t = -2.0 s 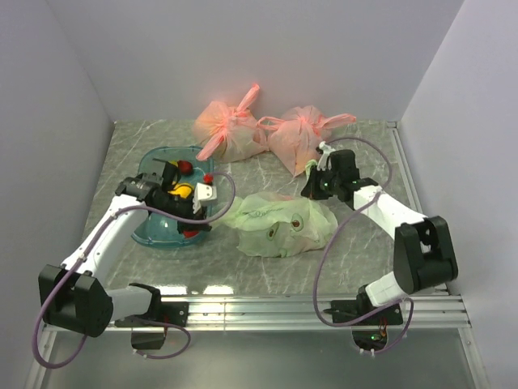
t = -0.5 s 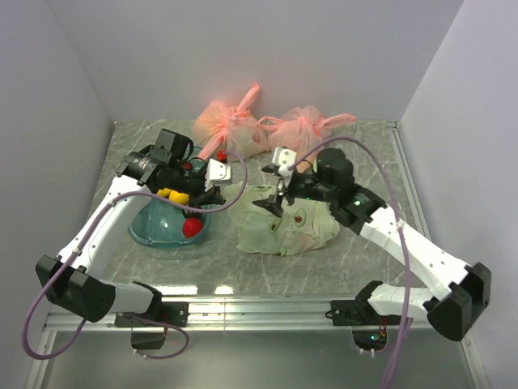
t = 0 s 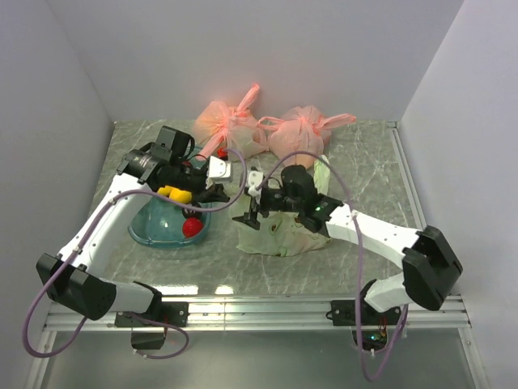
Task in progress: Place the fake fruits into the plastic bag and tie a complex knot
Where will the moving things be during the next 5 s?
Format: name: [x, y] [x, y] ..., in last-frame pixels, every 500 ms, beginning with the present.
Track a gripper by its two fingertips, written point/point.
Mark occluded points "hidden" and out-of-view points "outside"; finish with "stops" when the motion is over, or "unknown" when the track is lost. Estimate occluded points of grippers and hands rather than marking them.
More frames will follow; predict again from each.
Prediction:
robot's left gripper: [229, 200]/[229, 200] [234, 190]/[234, 192] [204, 192]/[221, 209] [228, 188]/[242, 198] [239, 196]/[239, 196] [242, 211]/[242, 211] [231, 203]/[234, 221] [233, 194]/[241, 217] [247, 207]/[247, 208] [245, 211]/[245, 211] [245, 212]/[245, 212]
robot's right gripper: [233, 217]/[238, 188] [234, 209]/[234, 209] [239, 209]/[239, 209] [237, 209]/[237, 209] [237, 219]/[244, 206] [244, 221]/[249, 203] [243, 215]/[243, 215] [242, 211]/[242, 211] [244, 214]/[245, 209] [281, 200]/[292, 185] [303, 193]/[315, 197]

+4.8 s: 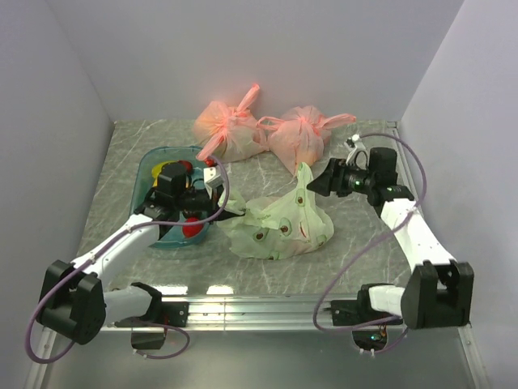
robot's left gripper: [245, 212]/[245, 212] [246, 210]/[246, 210] [253, 205]/[253, 205] [266, 218]/[266, 218] [270, 210]/[271, 211] [268, 211]/[270, 215] [259, 197]/[262, 205] [276, 196]/[276, 196] [256, 177]/[260, 184] [243, 171]/[251, 175] [256, 183]/[259, 181]
robot's right gripper: [307, 186]/[320, 186] [298, 195]/[307, 202] [289, 191]/[289, 191] [276, 205]/[276, 205] [270, 216]/[276, 205] [271, 206]/[271, 206] [271, 207]/[271, 207] [268, 214]/[271, 208] stops

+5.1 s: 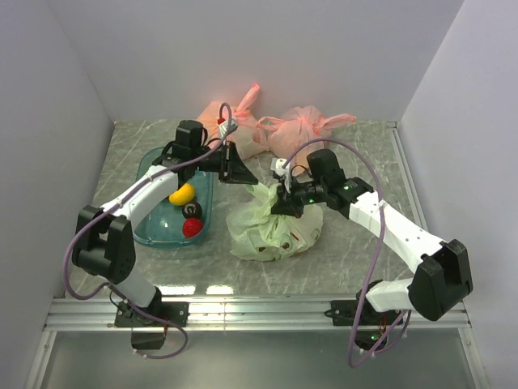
robot's left gripper: [257, 181]/[257, 181] [261, 199]/[261, 199] [282, 214]/[282, 214] [275, 215]/[275, 215] [275, 226]/[275, 226] [281, 215]/[281, 215] [281, 206]/[281, 206] [273, 201]/[273, 201] [264, 211]/[264, 211] [280, 207]/[280, 207] [279, 208]/[279, 208]
robot's right gripper: [270, 211]/[270, 211] [271, 202]/[271, 202] [277, 204]/[277, 204] [281, 208]/[293, 200] [286, 226]/[293, 215] [276, 226]/[276, 226] [276, 211]/[287, 206] [279, 203]/[282, 201] [274, 201]/[274, 201] [276, 206]/[279, 205] [285, 209]/[292, 184]

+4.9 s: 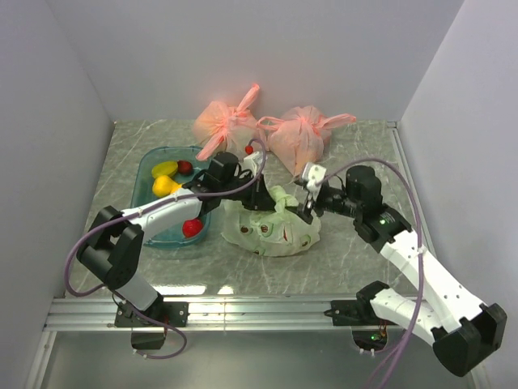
green avocado-print plastic bag: [271, 224] [270, 224] [270, 223] [270, 221] [276, 224] [277, 224] [278, 223] [280, 208] [278, 214] [272, 223] [273, 228]
robot's left gripper: [278, 209]/[278, 209] [280, 206]/[280, 206] [281, 205]/[281, 205] [267, 207]/[267, 207] [280, 214]/[280, 214] [280, 210]/[280, 210] [280, 208]/[280, 208] [280, 188]/[280, 188] [278, 183]/[278, 183] [269, 194]/[269, 194] [277, 212]/[277, 212]
robot's right gripper: [285, 206]/[294, 183] [286, 215]/[284, 193] [277, 212]/[277, 212] [275, 177]/[275, 177] [270, 189]/[272, 186] [292, 209]/[300, 181] [278, 202]/[279, 195] [279, 181]/[279, 181] [281, 177]/[281, 177] [273, 190]/[273, 190] [271, 198]/[275, 198]

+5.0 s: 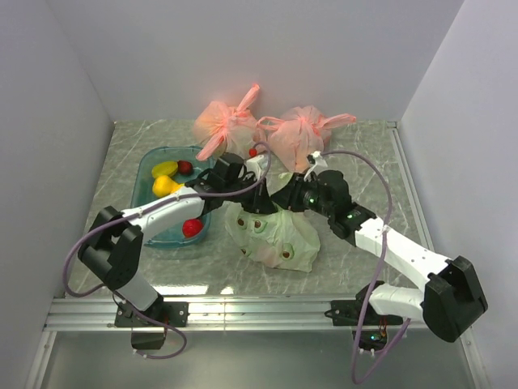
green avocado-print plastic bag: [273, 229] [274, 232] [273, 234] [271, 236] [263, 230] [264, 234] [264, 236] [265, 236] [266, 236] [264, 237] [261, 238]
robot's left gripper: [277, 212]/[277, 212] [277, 214]/[277, 214] [278, 220]/[278, 220] [285, 220]/[285, 220] [280, 204]/[280, 204] [271, 215]/[271, 215] [279, 213]/[279, 213] stops
robot's right gripper: [270, 196]/[276, 197] [301, 184]/[312, 178] [295, 218]/[301, 215] [270, 227]/[276, 224] [261, 207]/[266, 207] [275, 213]/[279, 211] [262, 210]/[263, 210] [282, 205]/[286, 201] [296, 203]/[299, 202] [277, 213]/[283, 209] [261, 216]/[267, 214]

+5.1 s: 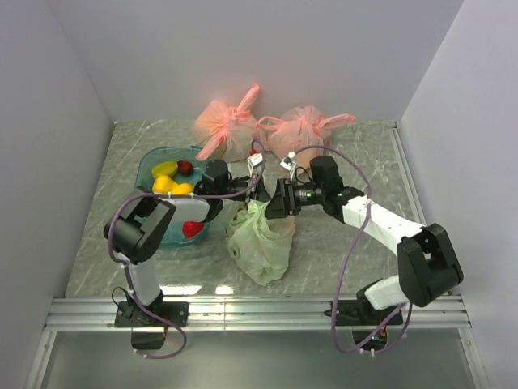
robot's left gripper: [283, 214]/[283, 214] [284, 215]/[284, 215] [287, 219]/[287, 219] [283, 227]/[283, 227] [283, 229]/[283, 229] [284, 227]/[284, 227] [283, 227]/[283, 227] [282, 223]/[282, 223] [282, 221]/[282, 221] [281, 223]/[281, 223] [279, 226]/[279, 226]
robot's right gripper: [259, 216]/[265, 214] [253, 212]/[261, 211] [269, 220]/[279, 213] [270, 214]/[275, 212] [272, 219]/[284, 212] [288, 220]/[294, 217] [272, 214]/[276, 212] [278, 216]/[287, 211] [277, 219]/[279, 217] [269, 212]/[272, 211] [263, 215]/[268, 213]

